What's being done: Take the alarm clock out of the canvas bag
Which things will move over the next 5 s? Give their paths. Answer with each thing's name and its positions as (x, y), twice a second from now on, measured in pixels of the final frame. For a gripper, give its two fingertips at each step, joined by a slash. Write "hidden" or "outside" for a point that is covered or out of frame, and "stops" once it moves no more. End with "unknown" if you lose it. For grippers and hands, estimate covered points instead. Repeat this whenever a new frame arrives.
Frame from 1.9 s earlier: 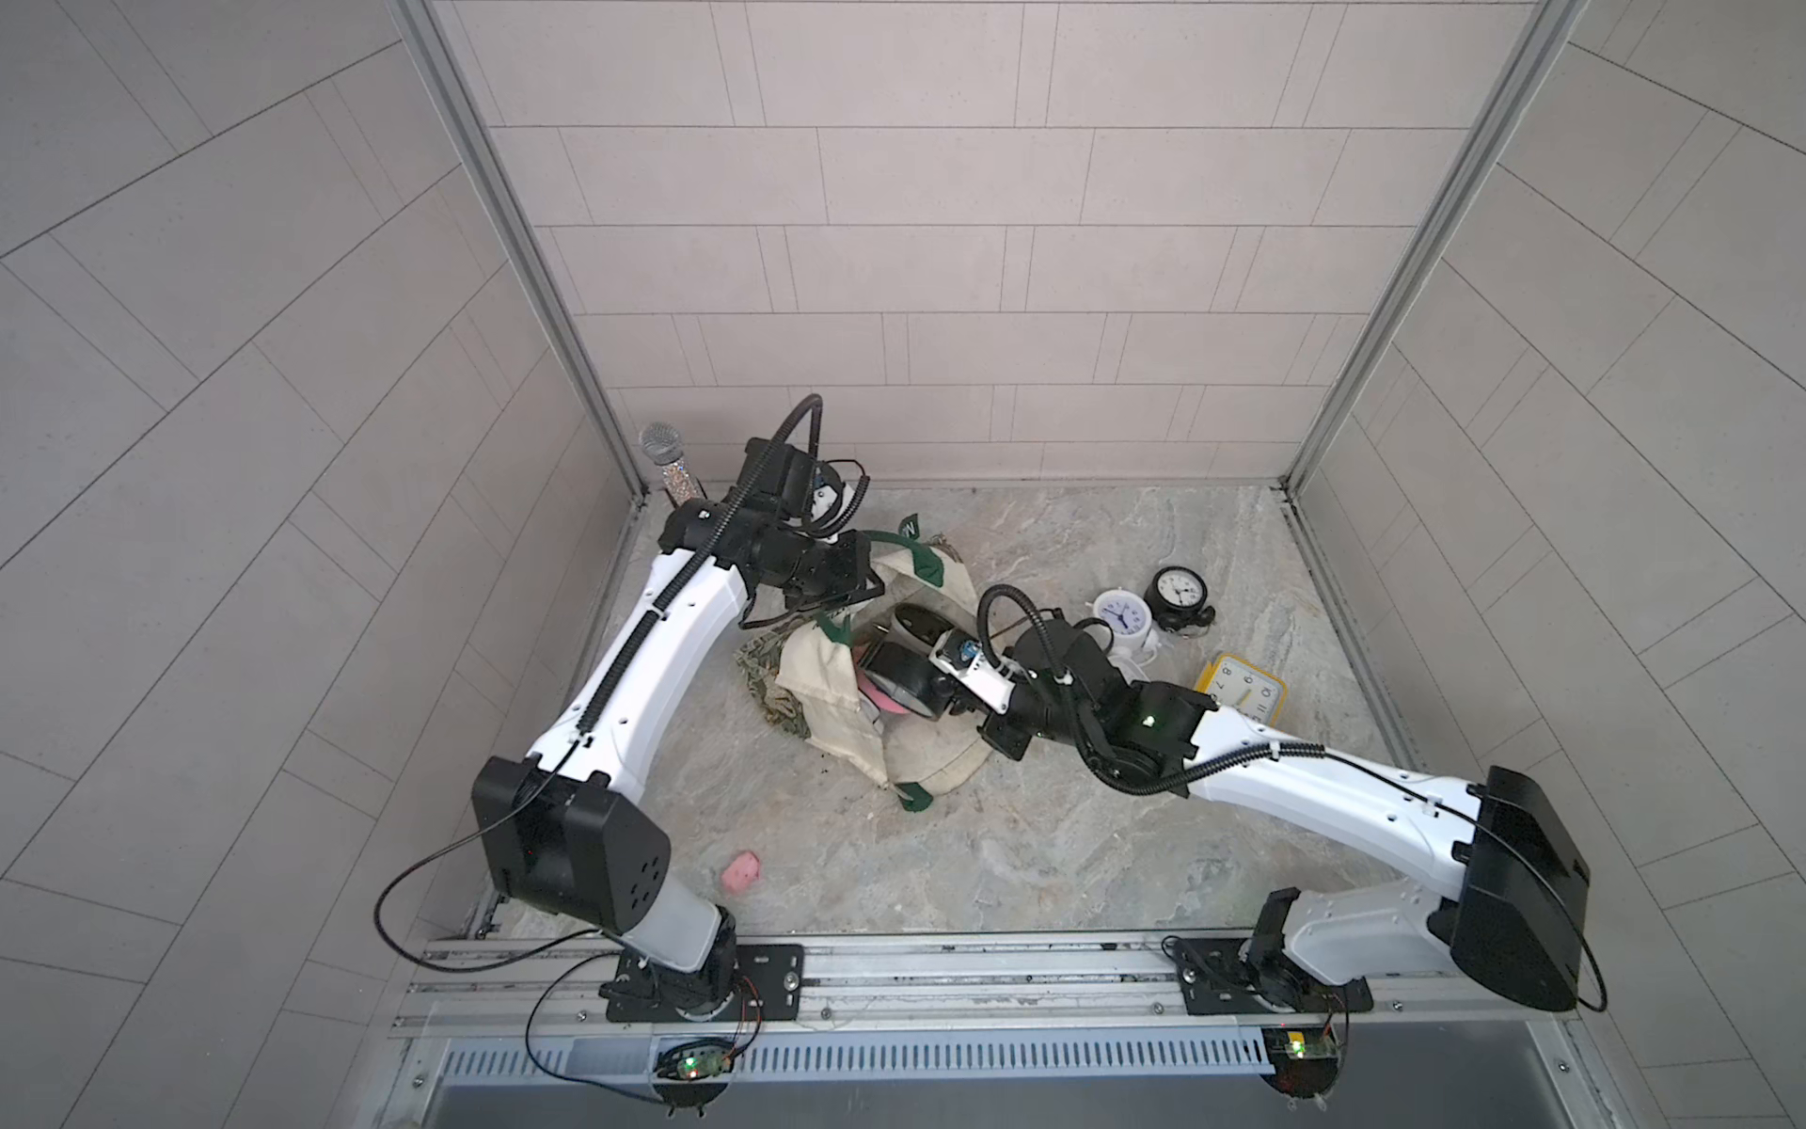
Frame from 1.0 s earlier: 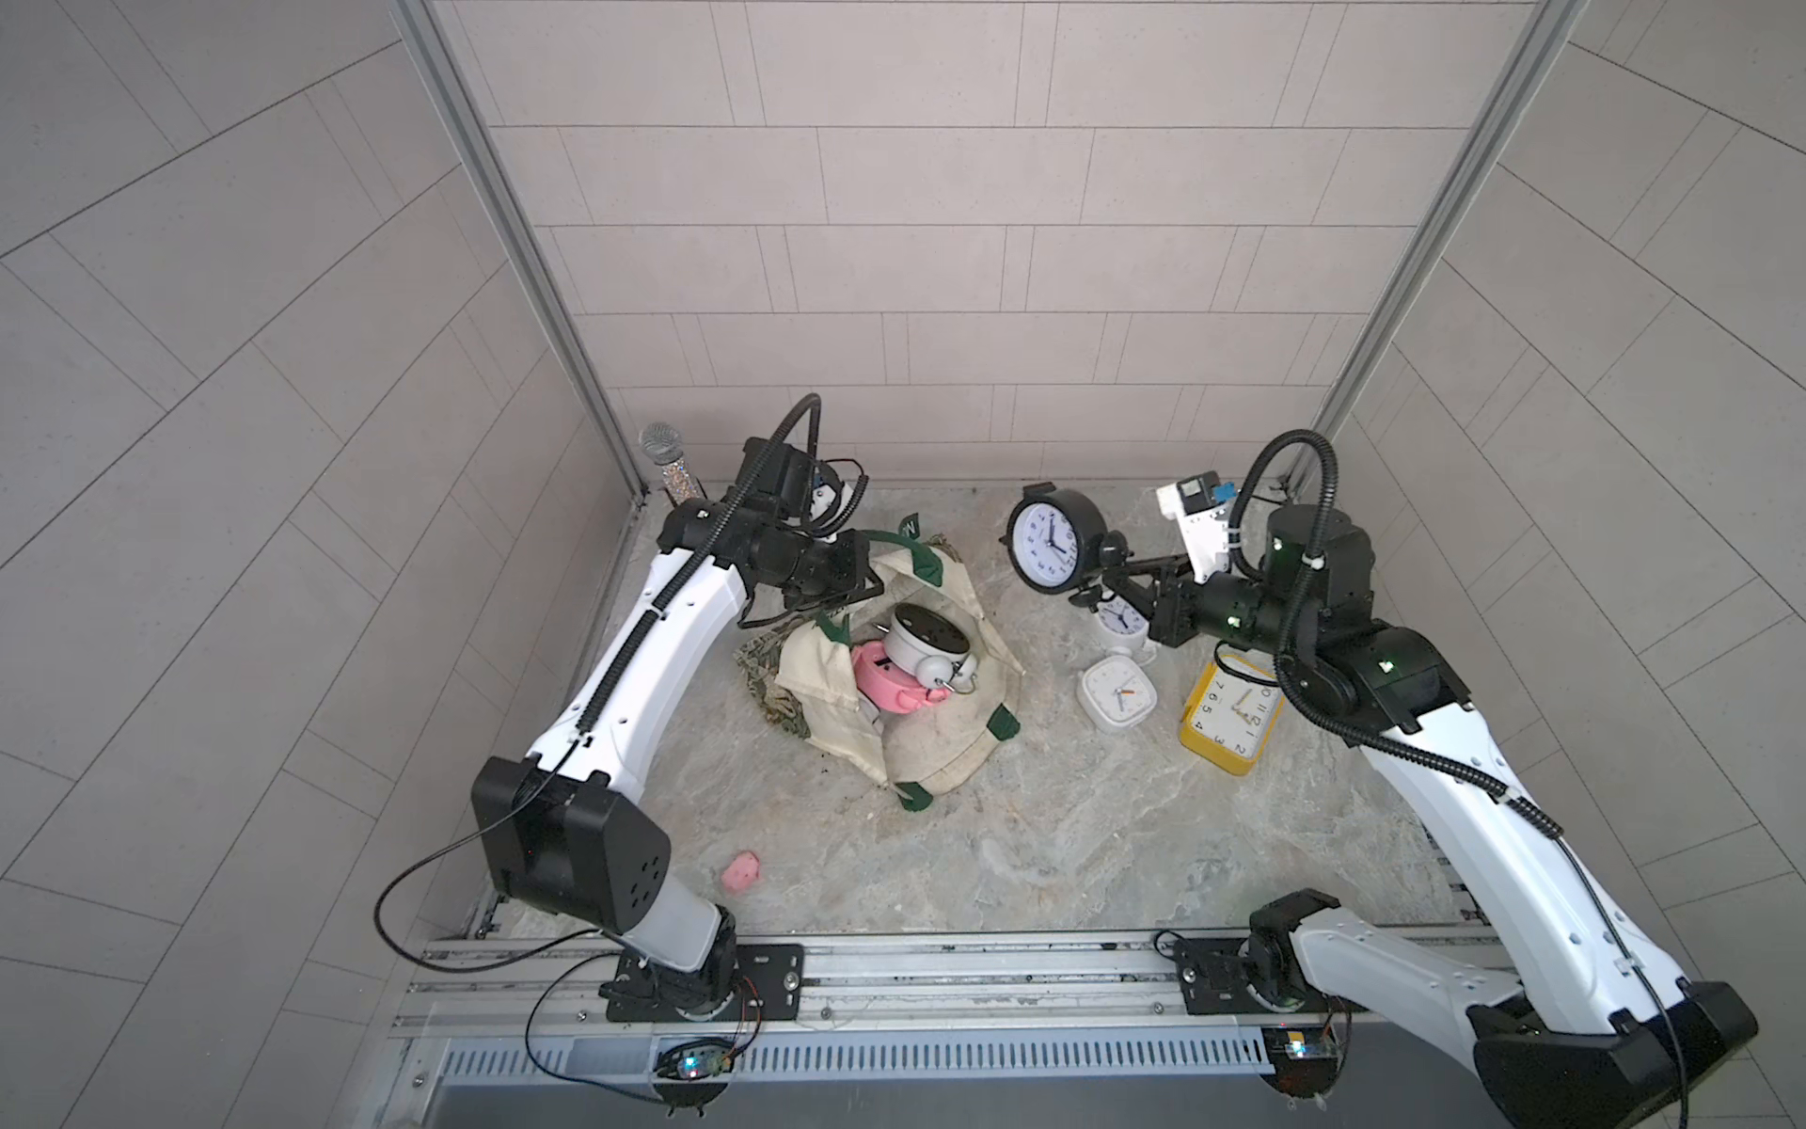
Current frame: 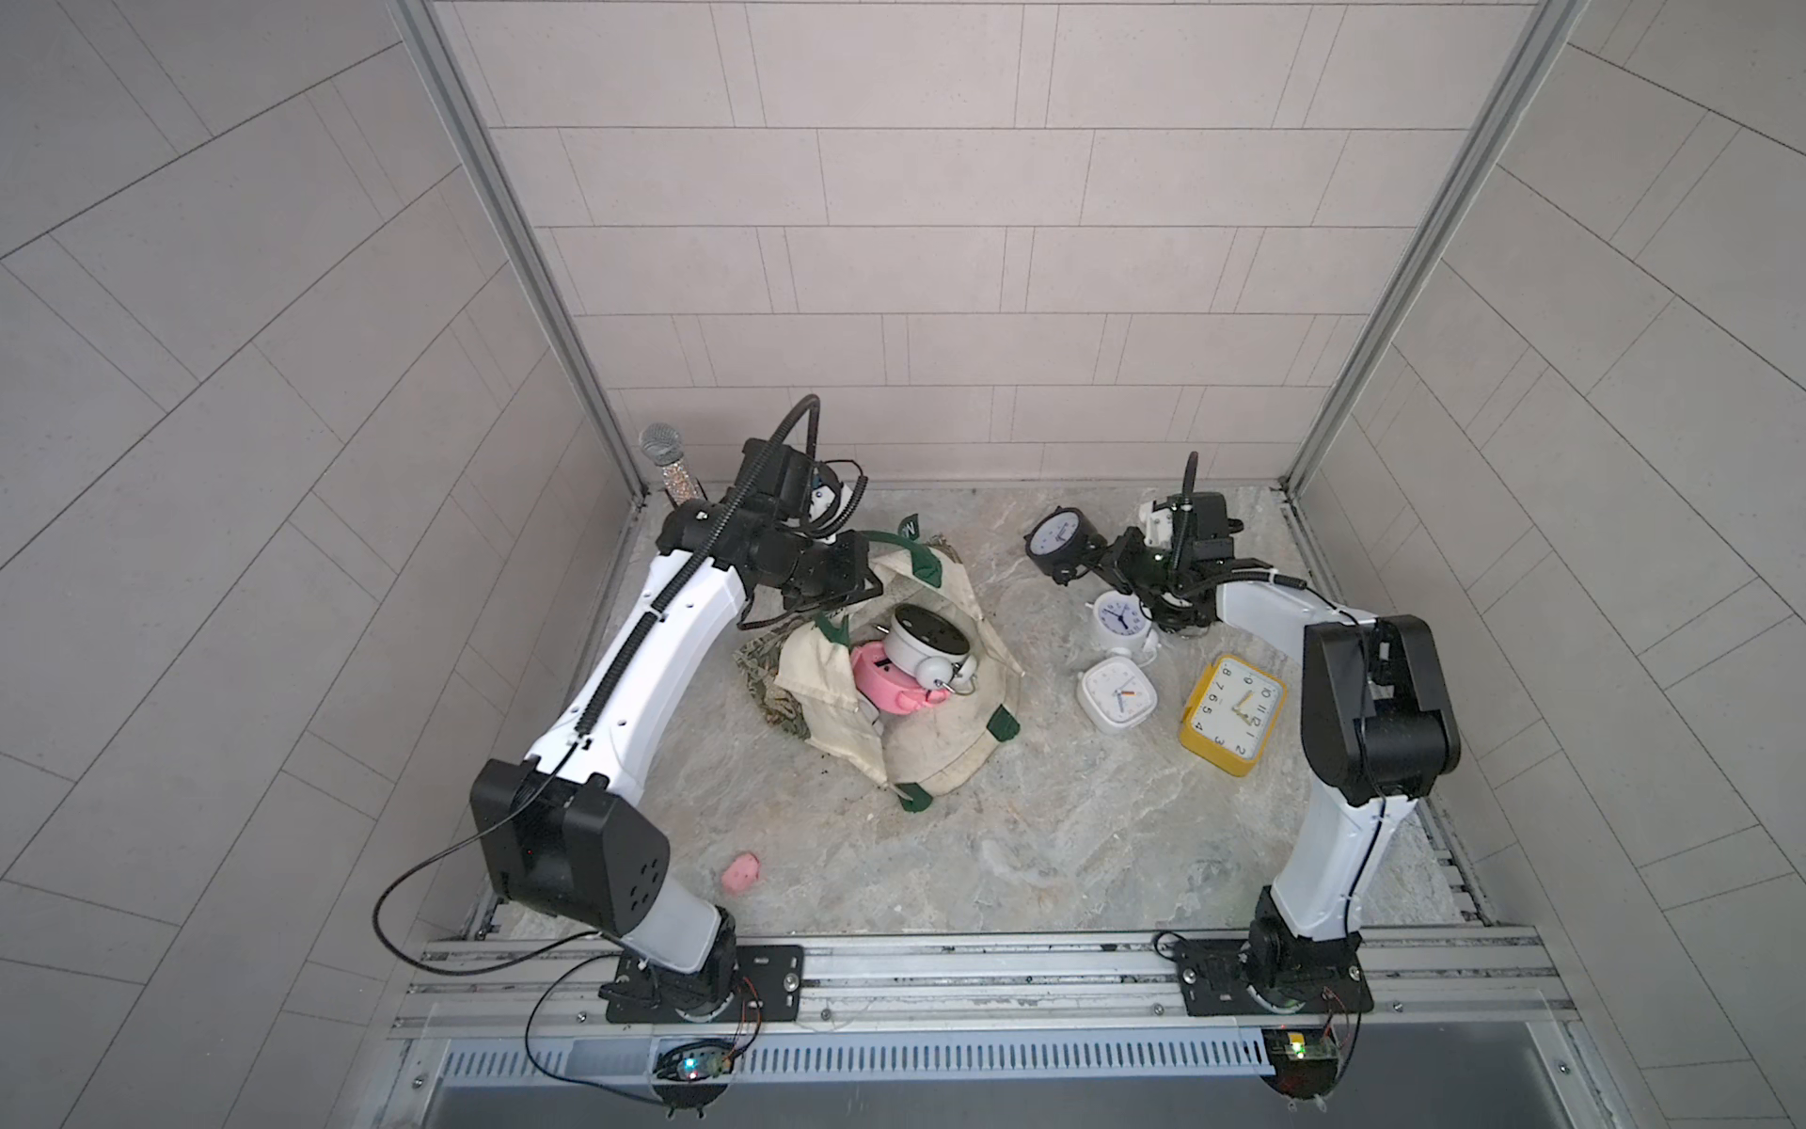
right gripper: (1106, 553)/(1101, 567) (1106, 554)/(1101, 568) (1106, 555)/(1101, 569) (1106, 555)/(1100, 570) (1106, 551)/(1099, 570) (1108, 548)/(1100, 571) (1123, 536)/(1115, 557) (1126, 473)/(1123, 485) (1021, 568)/(1011, 593) (941, 686)/(931, 717) (909, 713)/(899, 741)

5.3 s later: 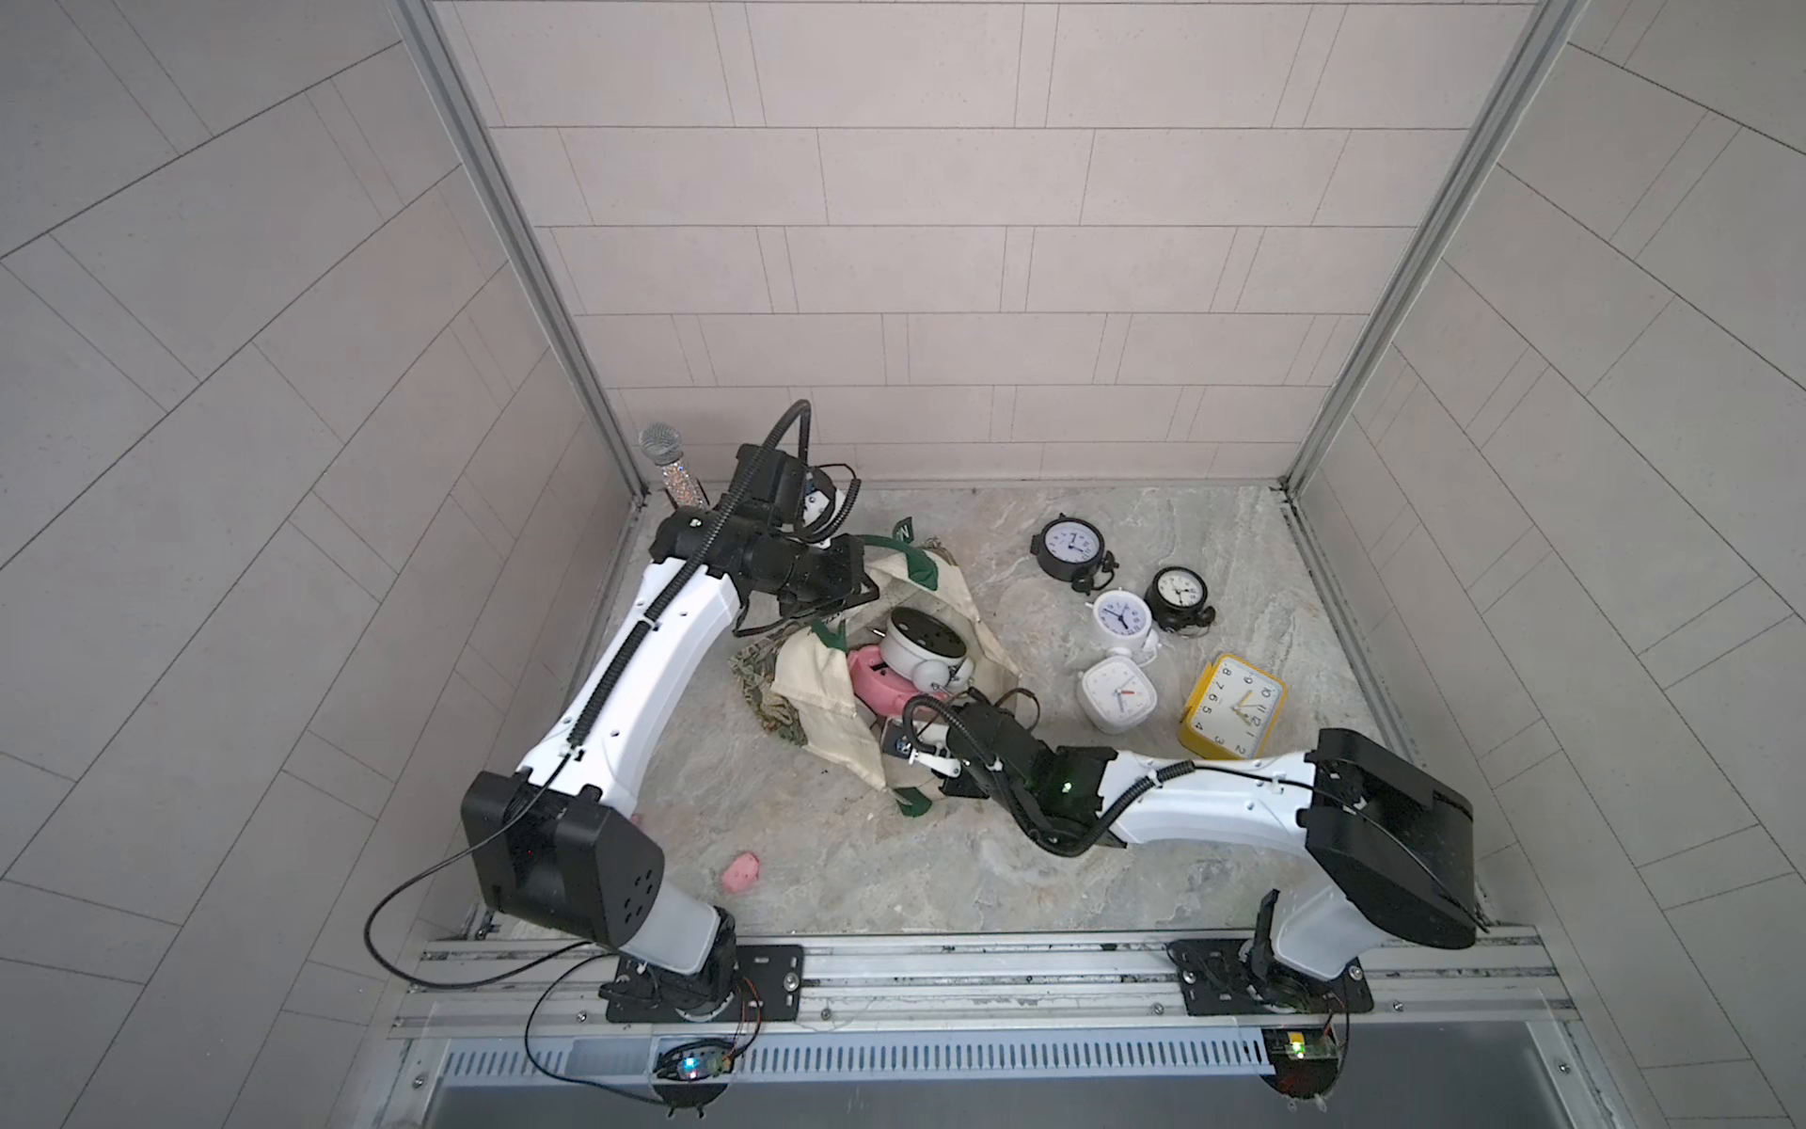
pink alarm clock: (889, 680) (886, 676) (883, 671) (883, 667) (883, 663) (891, 656) (911, 644) (932, 631) (971, 604) (1050, 519) (1073, 544)
right gripper: (897, 708)/(886, 737) (894, 693)/(881, 719) (893, 679)/(879, 704) (897, 673)/(885, 695) (901, 667)/(891, 686) (915, 659)/(907, 675) (947, 649)/(940, 663) (978, 639)/(972, 651) (1021, 615)/(1016, 627) (1095, 545)/(1092, 556) (1109, 567)/(1103, 579)

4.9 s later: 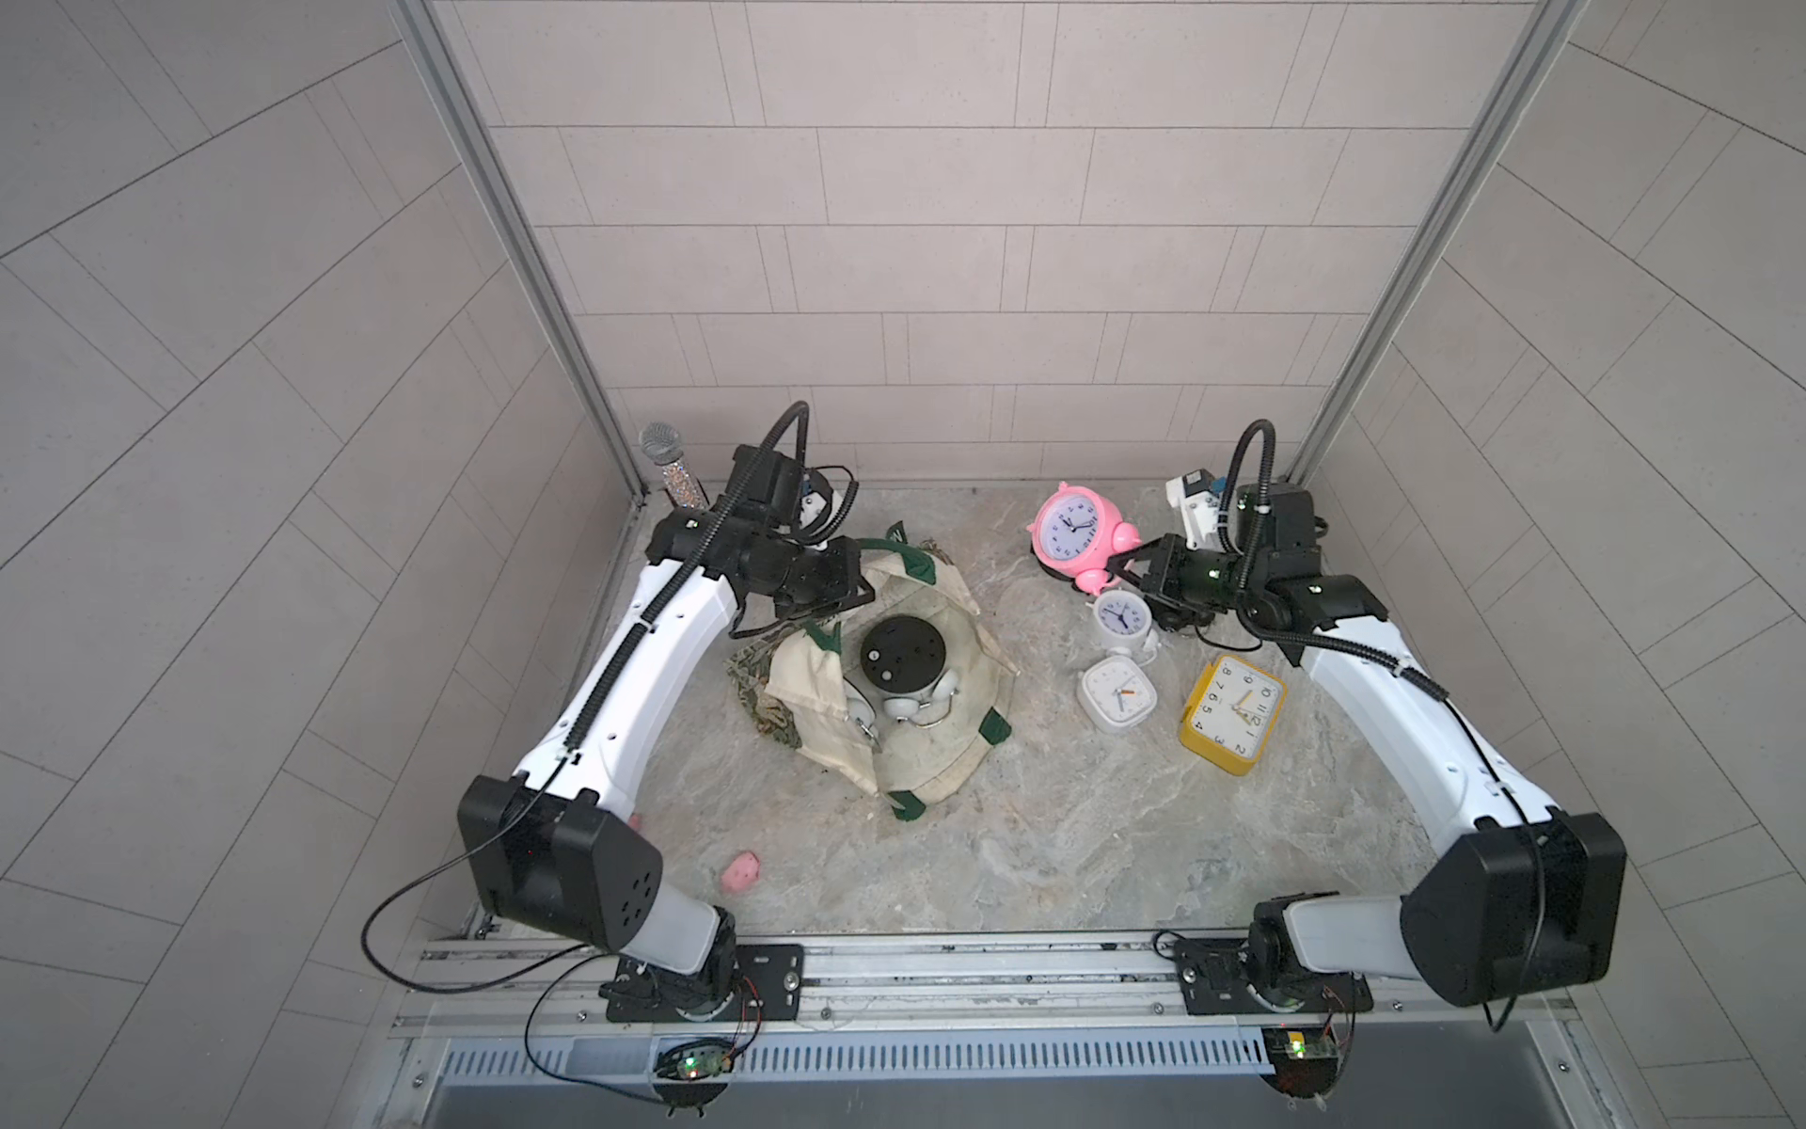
pink alarm clock: (1078, 533) (1055, 587) (1030, 607) stops
right gripper: (1115, 559)/(1109, 570) (1086, 601)/(1081, 612) (1058, 618)/(1055, 629) (1055, 629)/(1053, 641) (1053, 629)/(1050, 644) (1064, 621)/(1064, 635) (1065, 618)/(1067, 632) (1072, 612)/(1072, 625) (1083, 585)/(1085, 596) (1092, 517)/(1095, 531) (1013, 593)/(1002, 618)

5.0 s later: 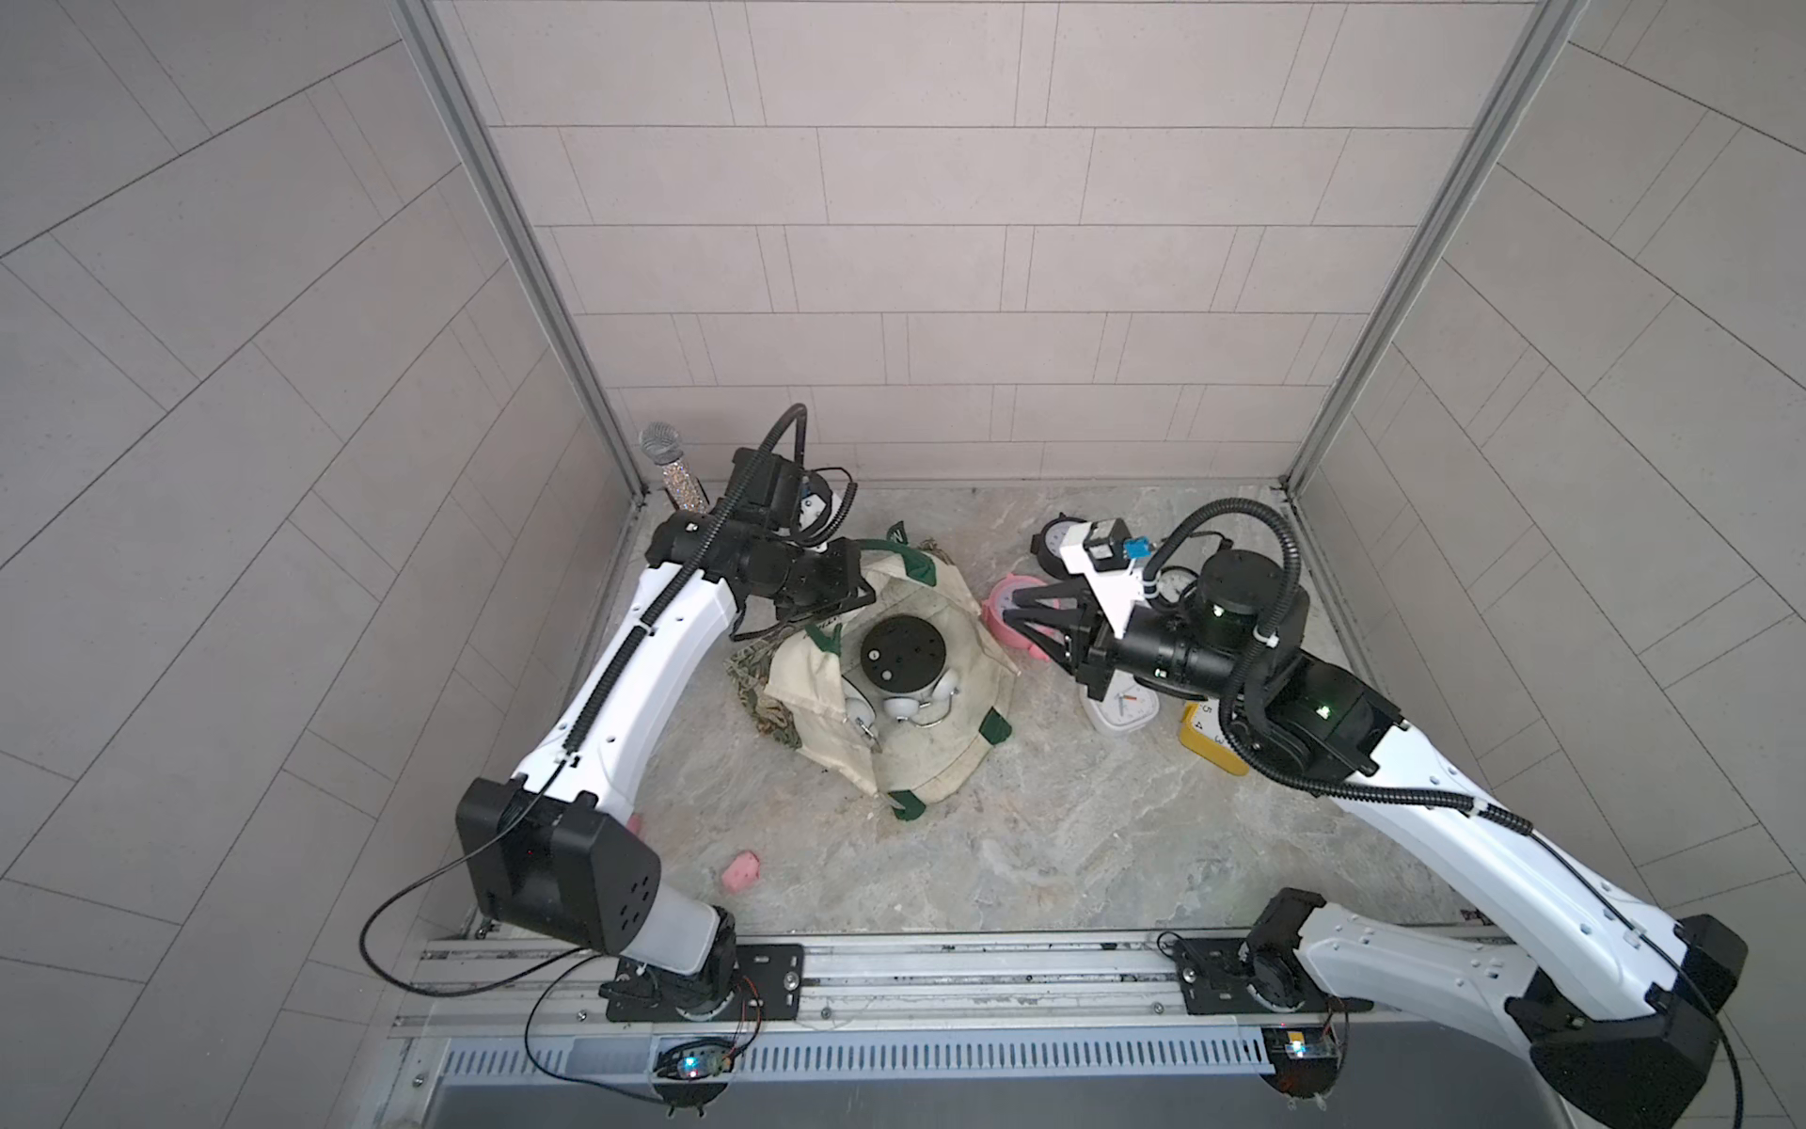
white twin-bell alarm clock: (906, 666) (906, 666) (906, 666) (906, 666) (906, 666) (906, 664) (908, 654) (909, 641) (911, 630) stops
right gripper: (1013, 593)/(1002, 618) (948, 728)/(940, 751) (908, 746)/(900, 771) (880, 730)/(871, 758) (876, 719)/(866, 747) (877, 707)/(866, 735) (887, 692)/(876, 717) (897, 675)/(886, 697) (908, 651)/(899, 668) (916, 639)/(908, 656) (919, 636)/(911, 653)

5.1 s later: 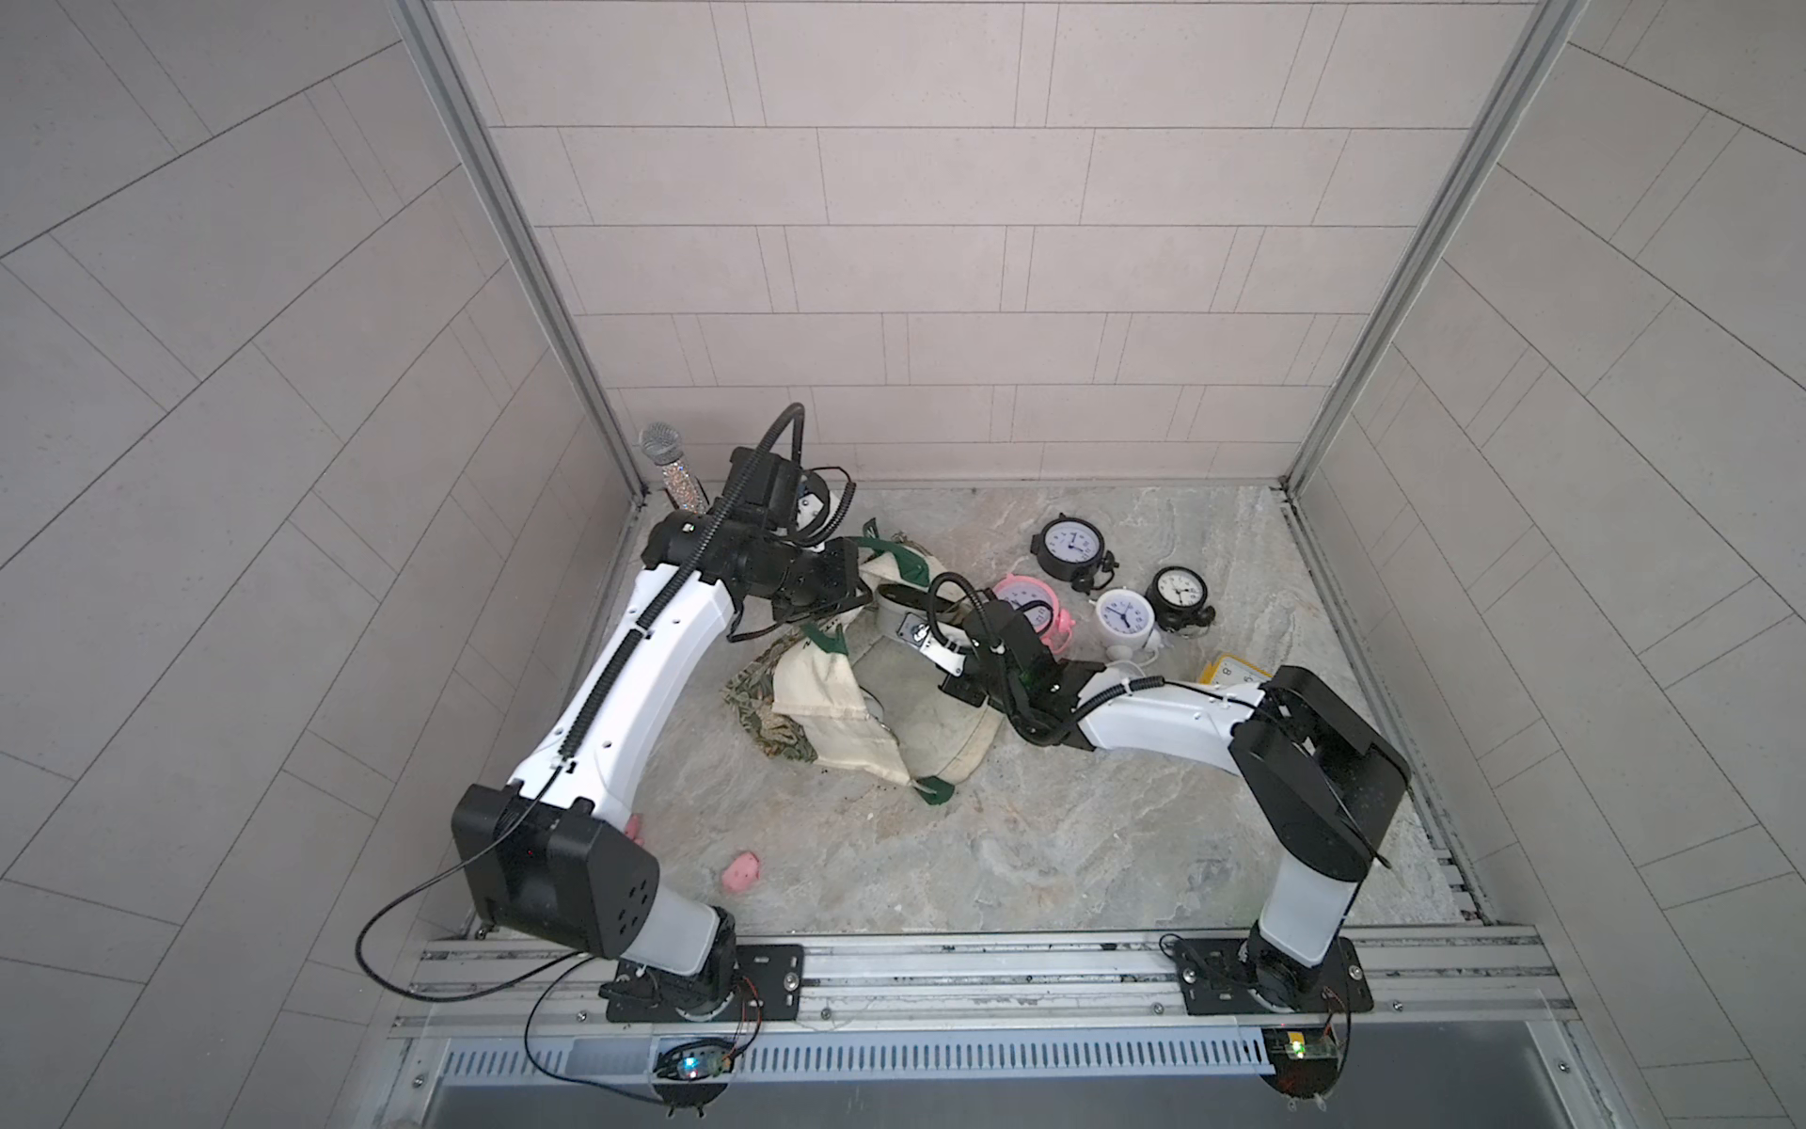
white twin-bell alarm clock: (911, 621) (909, 621) (914, 623) (928, 635) (950, 630) (982, 621) (1054, 675) (1126, 728) (1110, 767) (1112, 781) (1128, 779)
right gripper: (920, 635)/(911, 652) (928, 635)/(920, 652) (941, 638)/(934, 654) (974, 646)/(968, 660) (1002, 638)/(997, 652) (1036, 632)/(1030, 644) (1095, 682)/(1091, 694) (1154, 731)/(1151, 745) (1138, 767)/(1137, 778) (1143, 786)/(1142, 797) (1171, 801)/(1168, 812)

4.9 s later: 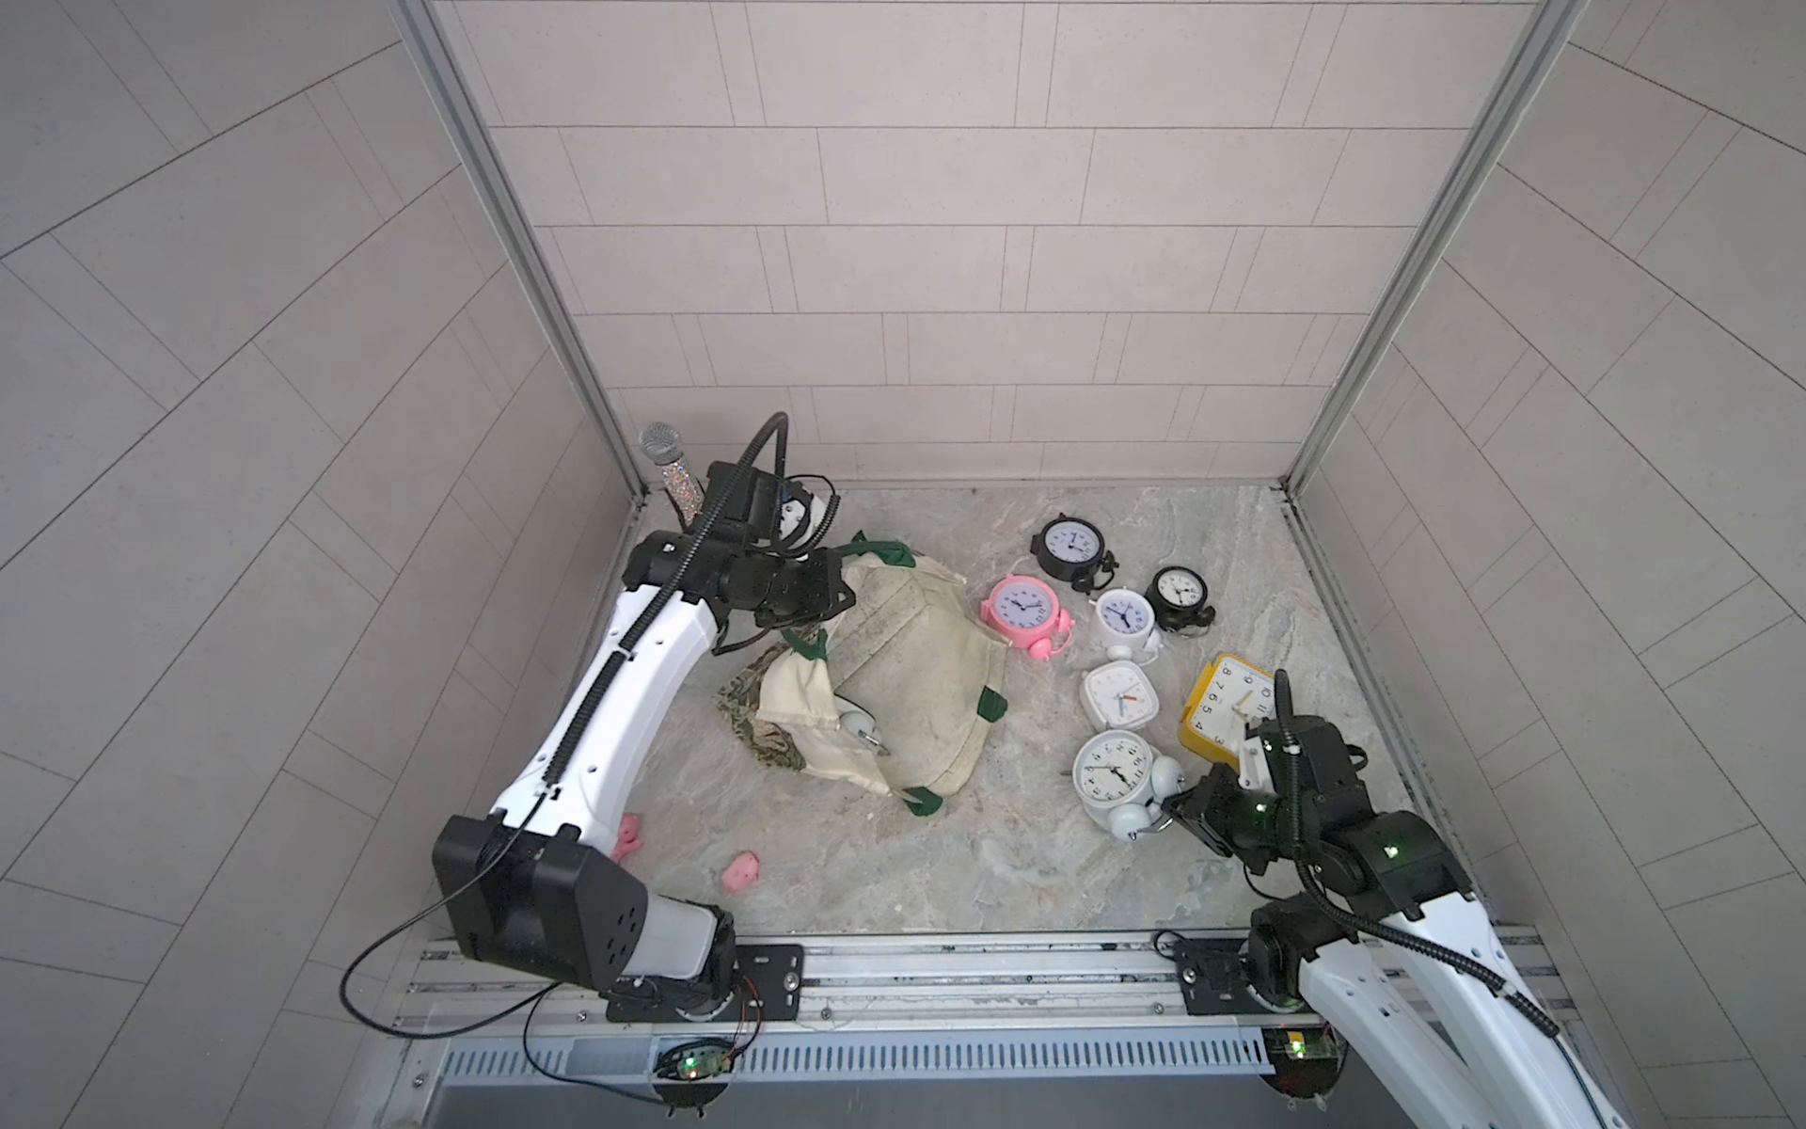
white twin-bell alarm clock: (1123, 779) (1147, 777) (1164, 774) (1168, 773) (1168, 773) (1168, 773) (1168, 773) hidden hidden (1168, 773) (1168, 773)
right gripper: (1165, 799)/(1163, 810) (1194, 809)/(1187, 820) (1210, 811)/(1200, 824) (1215, 802)/(1202, 822) (1211, 778)/(1200, 796) (1215, 697)/(1206, 714) (1157, 601)/(1146, 618) (1004, 672)/(984, 701) (925, 712)/(907, 748) (902, 729)/(891, 763) (889, 739)/(878, 773)

